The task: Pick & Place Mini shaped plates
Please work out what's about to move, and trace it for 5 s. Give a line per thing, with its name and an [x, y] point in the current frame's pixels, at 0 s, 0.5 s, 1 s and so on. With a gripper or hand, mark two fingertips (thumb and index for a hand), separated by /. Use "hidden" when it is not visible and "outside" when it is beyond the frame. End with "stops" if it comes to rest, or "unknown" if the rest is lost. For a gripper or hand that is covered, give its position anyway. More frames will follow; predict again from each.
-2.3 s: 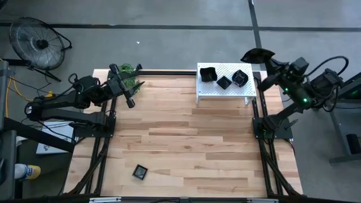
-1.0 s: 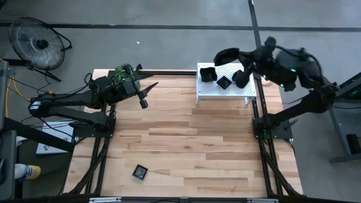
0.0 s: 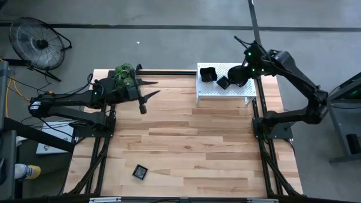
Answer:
black leaf-shaped mini plate: [237, 74] [241, 70] [242, 70] [237, 66] [232, 59] [231, 57] [227, 63] [213, 75] [211, 79] [208, 83] [207, 86]
robot's left gripper: [158, 82]/[160, 89] [161, 95]/[161, 102] [159, 96]/[159, 103] [159, 96]/[159, 103] [159, 97]/[159, 104] [159, 97]/[159, 104] [171, 87]/[172, 95] [190, 80]/[192, 87] [200, 74]/[203, 81] [201, 76]/[203, 83] [201, 81]/[202, 81]
robot's right gripper: [243, 75]/[243, 75] [248, 71]/[248, 71] [249, 74]/[249, 74] [243, 68]/[243, 68] [232, 71]/[232, 71] [234, 62]/[234, 62] [234, 66]/[234, 66] [223, 76]/[223, 76] [221, 80]/[221, 80] [217, 83]/[217, 83] [216, 84]/[216, 84]

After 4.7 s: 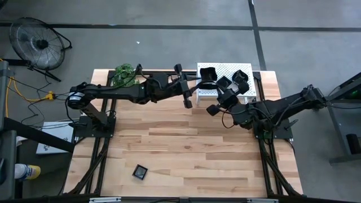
black leaf-shaped mini plate: [207, 85] [207, 87] [207, 83] [206, 74] [208, 75] [208, 74] [208, 74] [208, 75] [209, 76] [221, 70] [242, 57]
robot's left gripper: [201, 78]/[203, 83] [201, 81]/[201, 81] [202, 81]/[202, 81] [201, 67]/[201, 67] [205, 69]/[205, 69] [205, 70]/[205, 70] [205, 70]/[205, 70] [205, 70]/[205, 70] [206, 73]/[207, 75] [205, 72]/[207, 77] [191, 67]/[192, 74]
robot's right gripper: [216, 84]/[216, 84] [216, 84]/[216, 84] [213, 90]/[220, 84] [216, 96]/[225, 90] [211, 88]/[218, 84] [212, 85]/[218, 82] [214, 82]/[217, 80] [215, 81]/[216, 81] [216, 80]/[216, 80] [227, 75]/[227, 75] [252, 61]/[252, 61]

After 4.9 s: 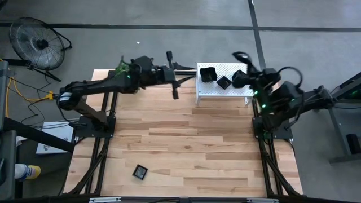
black leaf-shaped mini plate: [242, 57] [244, 56] [245, 53] [240, 55] [237, 64] [243, 73] [241, 76] stops
hand on the left: outside outside outside outside outside outside [331, 164]/[335, 170] [328, 155]/[325, 164] [322, 143]/[318, 148] [314, 102]/[311, 107] [297, 64]/[293, 69]
robot's left gripper: [195, 68]/[196, 74] [183, 67]/[183, 73] [181, 73]/[179, 79] [178, 81]/[175, 87] [174, 88]/[171, 94] [166, 95]/[162, 100] [159, 103]/[155, 107] stops
robot's right gripper: [247, 64]/[247, 64] [253, 61]/[253, 61] [257, 57]/[257, 57] [239, 61]/[239, 61] [244, 72]/[244, 72] [248, 79]/[248, 79] [246, 80]/[246, 80] stops

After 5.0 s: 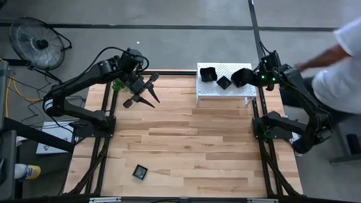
hand on the left: [297, 64]/[293, 69] [245, 32]/[246, 38] [197, 20]/[196, 25] [149, 7]/[146, 12] outside outside outside outside outside outside outside
robot's left gripper: [159, 102]/[155, 107] [160, 102]/[156, 106] [161, 100]/[157, 105] [158, 98]/[155, 103] [153, 106]/[152, 111] [150, 126]/[151, 131] [146, 147]/[148, 151] [140, 157]/[143, 161] [133, 160]/[136, 163] [133, 164]/[137, 167] [134, 168]/[137, 171]
robot's right gripper: [246, 82]/[246, 82] [245, 81]/[246, 82] [243, 81]/[247, 83] [248, 81]/[250, 82] [247, 81]/[249, 79] [257, 83]/[257, 79] [266, 86]/[266, 82] [265, 85]/[264, 80] [258, 85]/[255, 80] [225, 94]/[222, 88] [202, 111]/[202, 105]

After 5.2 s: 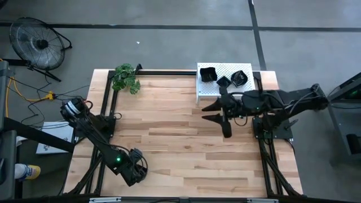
black square mini plate: [140, 172] [140, 172] [143, 171] [154, 158] [172, 131] [186, 113] [191, 109] [191, 109] [191, 108] stops
robot's left gripper: [133, 167]/[136, 170] [135, 168]/[139, 171] [137, 169]/[137, 170] [150, 158]/[150, 158] [167, 127]/[167, 127] [181, 108]/[181, 108] [186, 105]/[186, 105] stops
robot's right gripper: [202, 116]/[202, 110] [204, 120]/[204, 114] [206, 124]/[206, 117] [204, 130]/[205, 124] [199, 127]/[200, 122] [197, 121]/[199, 114] [196, 116]/[198, 109] [196, 112]/[197, 110] [196, 110]/[197, 108] stops

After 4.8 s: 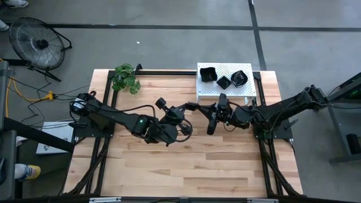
black square mini plate: [191, 107] [193, 103] [195, 100] [200, 94] [216, 82] [228, 73] [229, 75] [227, 79] stops
robot's left gripper: [187, 103]/[187, 103] [187, 105]/[188, 105] [187, 104]/[191, 110] [179, 97]/[183, 104] [160, 88]/[164, 95] [149, 81]/[153, 88] [158, 90]/[161, 98] [148, 88]/[149, 96] [146, 90]/[147, 98] stops
robot's right gripper: [197, 107]/[197, 107] [197, 108]/[197, 108] [197, 107]/[197, 107] [205, 94]/[205, 94] [222, 79]/[222, 79] [234, 76]/[234, 76] [234, 78]/[234, 78] [231, 82]/[231, 82] stops

